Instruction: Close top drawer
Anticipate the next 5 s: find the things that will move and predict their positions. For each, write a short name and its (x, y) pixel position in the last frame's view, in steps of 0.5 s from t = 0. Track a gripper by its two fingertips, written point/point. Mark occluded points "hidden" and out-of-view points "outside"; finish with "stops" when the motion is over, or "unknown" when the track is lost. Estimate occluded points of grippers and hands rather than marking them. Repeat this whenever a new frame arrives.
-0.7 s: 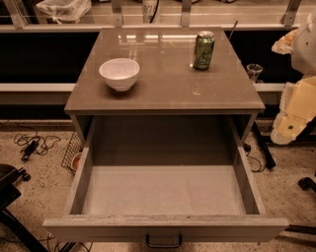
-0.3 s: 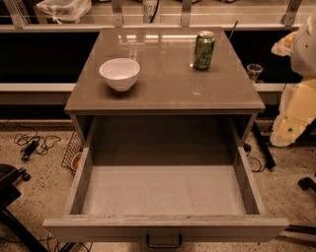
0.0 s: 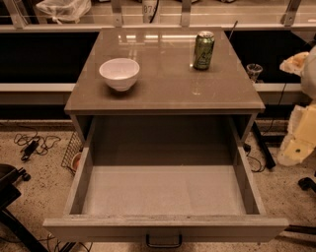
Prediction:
gray top drawer with black handle: (164, 179) (164, 179) (164, 179) (164, 179) (164, 179) (164, 179) (164, 179) (164, 168) (163, 156) (163, 143) (162, 133)
robot gripper with yellow fingers: (280, 67)/(281, 162) (285, 140)/(281, 189) (283, 199)/(280, 219) (277, 240)/(277, 246) (269, 248)/(270, 250) (256, 249)/(258, 250) (232, 241)/(234, 250) (222, 224)/(223, 231) (213, 205)/(213, 210) (206, 187)/(206, 192) (201, 174)/(201, 178)

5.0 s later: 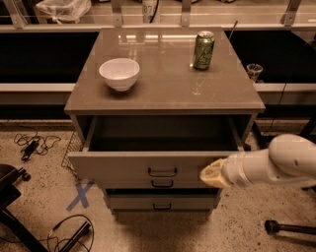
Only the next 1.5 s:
gray top drawer with black handle: (162, 133) (162, 128) (162, 123) (162, 119)
robot gripper with yellow fingers: (201, 174)/(201, 178) (195, 164)/(195, 168) (189, 154)/(189, 158) (186, 147)/(185, 151)

